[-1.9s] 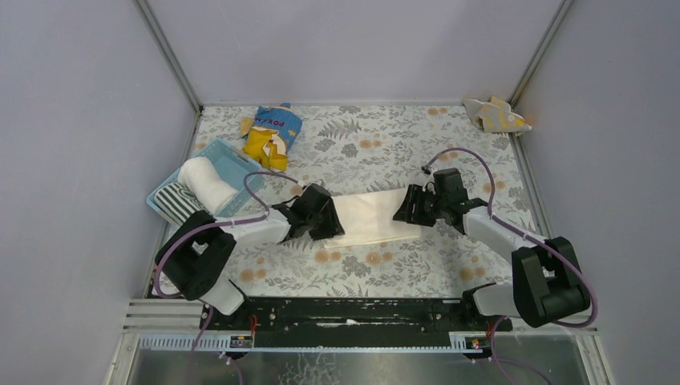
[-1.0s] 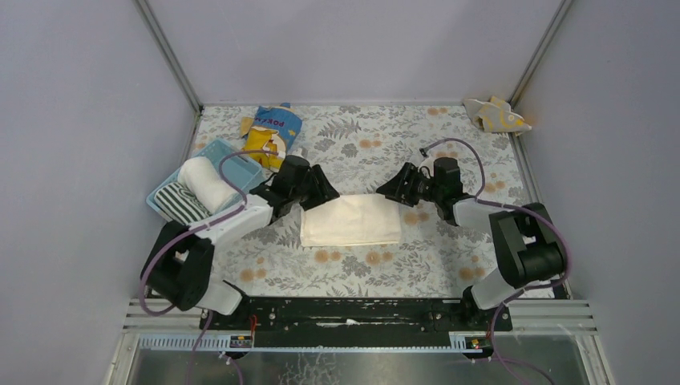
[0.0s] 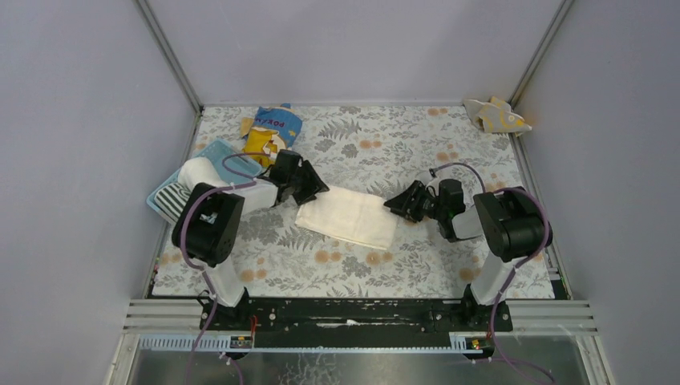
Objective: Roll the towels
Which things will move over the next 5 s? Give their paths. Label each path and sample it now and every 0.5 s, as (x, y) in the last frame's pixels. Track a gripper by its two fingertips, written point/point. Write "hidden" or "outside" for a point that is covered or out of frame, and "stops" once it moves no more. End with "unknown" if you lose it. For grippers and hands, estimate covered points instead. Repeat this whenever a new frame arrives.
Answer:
folded cream towel: (347, 218) (344, 217) (341, 217) (340, 209) (343, 208) (345, 206) stops
robot's left gripper: (317, 196)/(328, 189) (321, 184)/(339, 178) (313, 196)/(331, 192) (324, 186)/(343, 183) (332, 176)/(355, 177) (311, 187)/(333, 182) (317, 202)/(333, 198) (322, 194)/(337, 190) (337, 169)/(344, 167) (334, 169)/(343, 168) (333, 164)/(342, 164)
robot's right gripper: (384, 203)/(390, 210) (380, 223)/(390, 228) (377, 218)/(385, 219) (365, 245)/(372, 245) (350, 240)/(364, 238) (354, 188)/(366, 188) (353, 166)/(360, 169) (369, 168)/(375, 173) (375, 169)/(383, 172) (379, 188)/(387, 191) (378, 189)/(386, 192)

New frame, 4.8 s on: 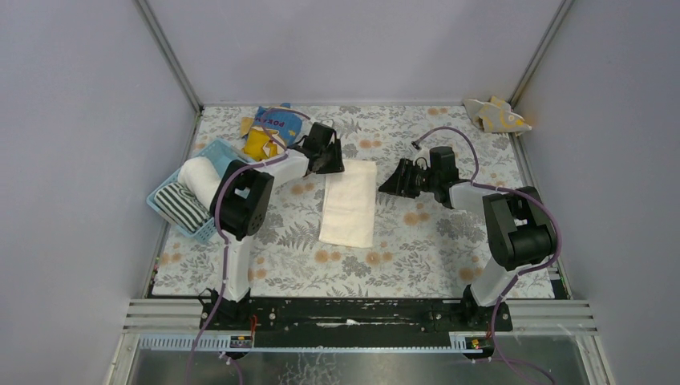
robot's left gripper: (332, 168)/(341, 167) (334, 164)/(342, 164) (338, 159)/(338, 159) (333, 155)/(333, 155) (330, 162)/(330, 162) (330, 162)/(330, 162) (328, 162)/(328, 162) (323, 162)/(329, 161) (309, 165)/(327, 160) (295, 230)/(314, 219) (293, 231)/(311, 217)
robot's right gripper: (378, 189)/(386, 191) (378, 190)/(385, 192) (377, 190)/(385, 193) (375, 192)/(383, 194) (371, 187)/(378, 189) (357, 159)/(362, 164) (361, 158)/(365, 164) (365, 158)/(368, 164) (365, 186)/(373, 188) (356, 226)/(366, 225) (330, 233)/(340, 231)

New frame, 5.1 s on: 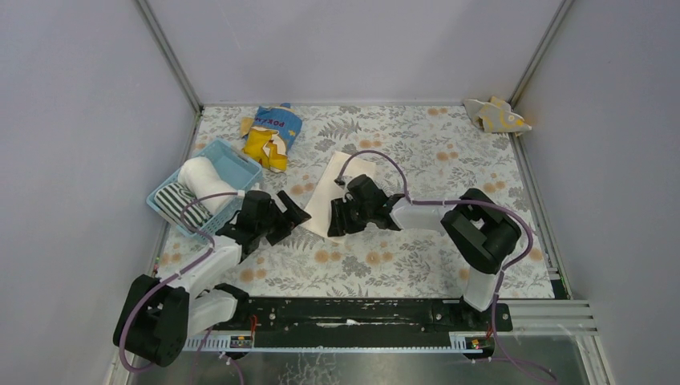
robot's left gripper: (293, 231)/(310, 216) (298, 224)/(310, 214) (302, 224)/(310, 218) (304, 220)/(309, 216) (302, 235)/(316, 225) (307, 239)/(323, 229) (312, 234)/(317, 231) (301, 227)/(304, 226) stops
robot's right gripper: (328, 234)/(338, 232) (337, 235)/(347, 227) (317, 233)/(325, 224) (330, 243)/(339, 233) (335, 242)/(344, 230) (346, 245)/(355, 233) (345, 241)/(355, 229) (336, 256)/(343, 243) (330, 252)/(336, 238) (338, 252)/(345, 236) (330, 253)/(337, 238)

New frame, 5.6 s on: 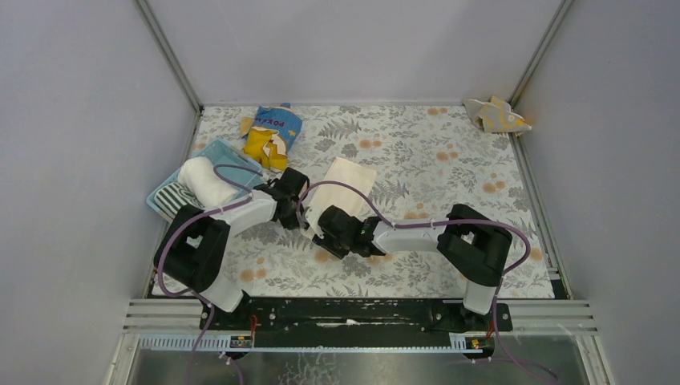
robot's left gripper: (302, 226)/(303, 225) (298, 226)/(299, 226) (280, 219)/(297, 209) (277, 237)/(293, 225) (285, 250)/(297, 242) (298, 240)/(309, 230) (301, 235)/(311, 225) (300, 235)/(310, 225) (298, 231)/(307, 223) stops

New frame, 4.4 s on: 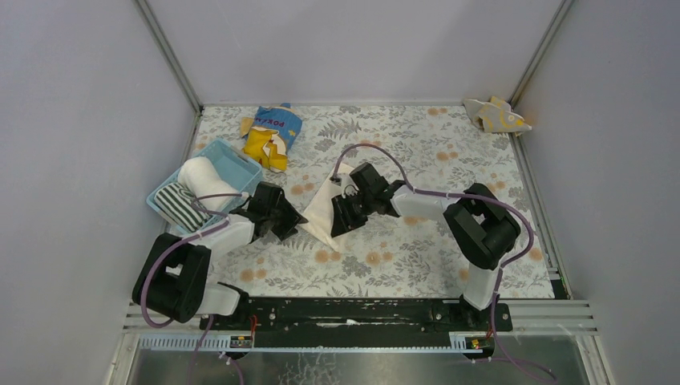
robot's right gripper: (331, 236)/(337, 233) (325, 248)/(333, 239) (330, 245)/(331, 244) (335, 239)/(335, 239) (336, 238)/(338, 237) (327, 236)/(334, 228) (325, 248)/(330, 238) (328, 246)/(333, 235) (330, 245)/(338, 232) (330, 243)/(335, 234) (324, 246)/(325, 244)

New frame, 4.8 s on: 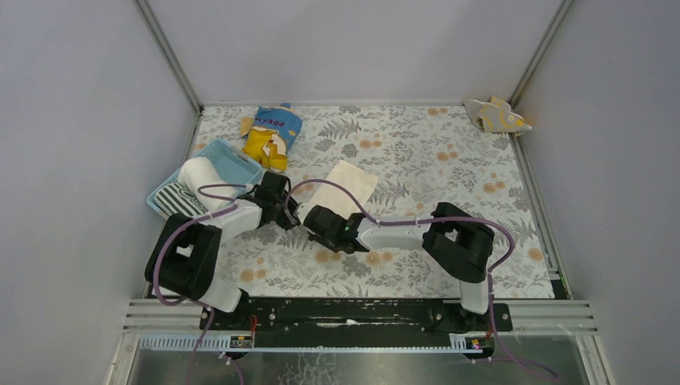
robot's left gripper: (301, 222)/(306, 216) (286, 231)/(295, 224) (280, 228)/(296, 214) (289, 235)/(304, 221) (300, 230)/(308, 223) (304, 221)/(306, 220) (303, 222)/(304, 221) (303, 222)/(304, 221) (302, 222)/(304, 221) (288, 223)/(301, 213) (284, 236)/(302, 220)
robot's right gripper: (331, 241)/(332, 239) (321, 248)/(322, 247) (331, 249)/(332, 249) (333, 245)/(334, 246) (332, 244)/(333, 245) (335, 236)/(340, 235) (324, 240)/(334, 228) (321, 253)/(327, 238) (323, 242)/(328, 233) (320, 244)/(320, 244) (326, 242)/(326, 242)

